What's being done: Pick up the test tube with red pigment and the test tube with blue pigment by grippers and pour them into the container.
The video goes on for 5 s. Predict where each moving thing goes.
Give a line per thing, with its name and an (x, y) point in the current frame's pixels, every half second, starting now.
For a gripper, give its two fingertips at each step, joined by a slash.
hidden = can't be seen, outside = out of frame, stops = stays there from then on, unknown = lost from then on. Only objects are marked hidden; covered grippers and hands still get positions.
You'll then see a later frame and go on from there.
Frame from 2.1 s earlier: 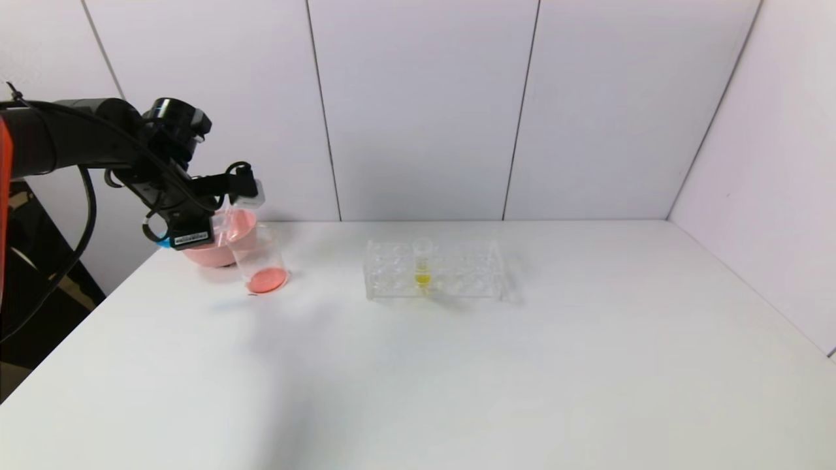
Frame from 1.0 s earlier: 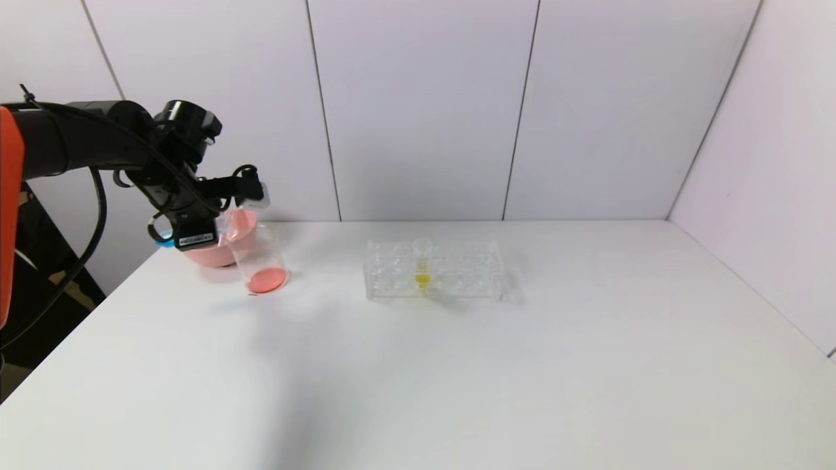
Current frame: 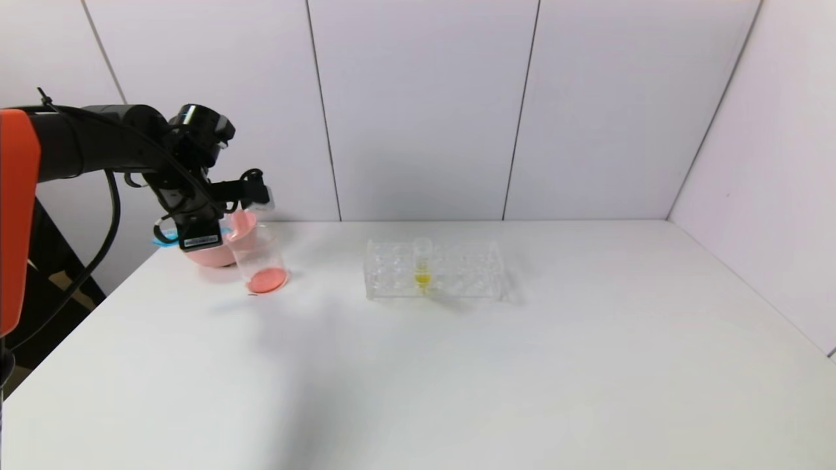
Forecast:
test tube with blue pigment: (214, 221) (214, 221) (214, 222) (214, 222) (214, 222) (214, 222) (214, 222) (214, 222) (214, 222) (212, 211) (203, 181)
robot's left gripper: (205, 225)/(208, 237) (206, 225)/(208, 237) (205, 224)/(207, 236) (205, 224)/(207, 236) (202, 224)/(204, 236) (200, 223)/(203, 235) (199, 220)/(201, 233) (198, 219)/(199, 232) (196, 218)/(197, 231) (196, 213)/(199, 226) (189, 188)/(200, 197)

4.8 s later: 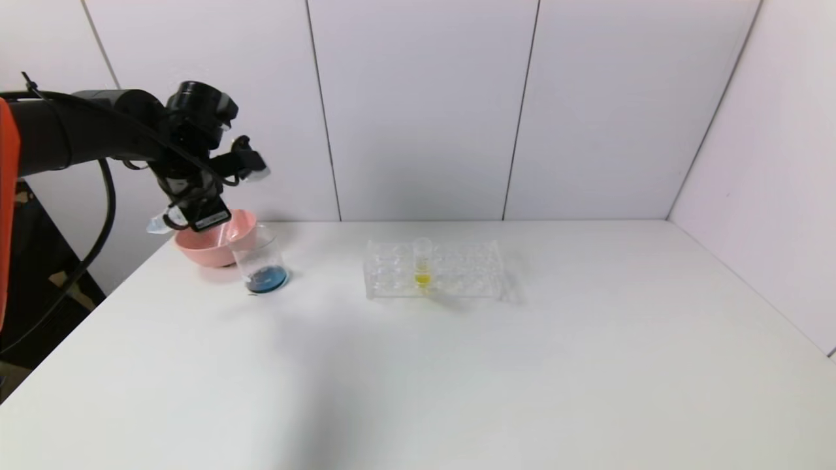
test tube with blue pigment: (208, 197) (195, 157) (195, 128) (194, 138) (194, 163) (196, 189) (186, 200) (217, 232) stops
robot's left gripper: (195, 200)/(203, 212) (194, 168)/(209, 173) (200, 120)/(215, 122) (195, 141)/(209, 142) (200, 182)/(213, 182) (202, 197)/(215, 197) (186, 202)/(200, 202) (170, 201)/(213, 200) (158, 183)/(216, 183) (123, 122)/(194, 131) (66, 91)/(153, 115)

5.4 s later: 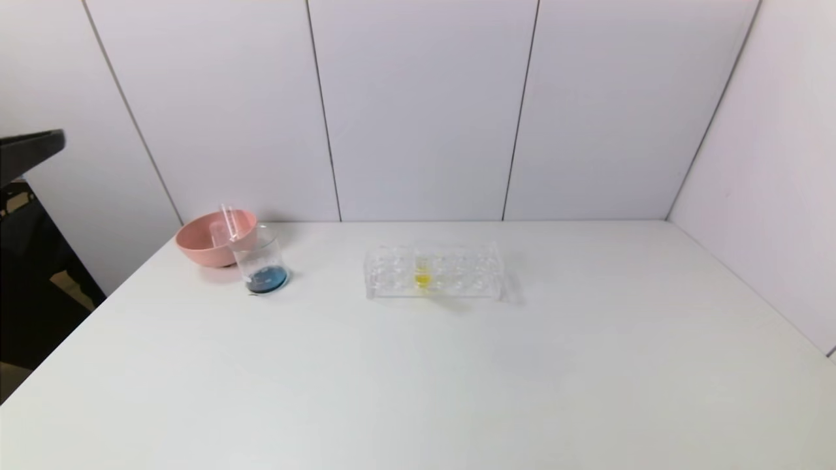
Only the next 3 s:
robot's left gripper: outside/(35, 138) outside outside outside outside stops

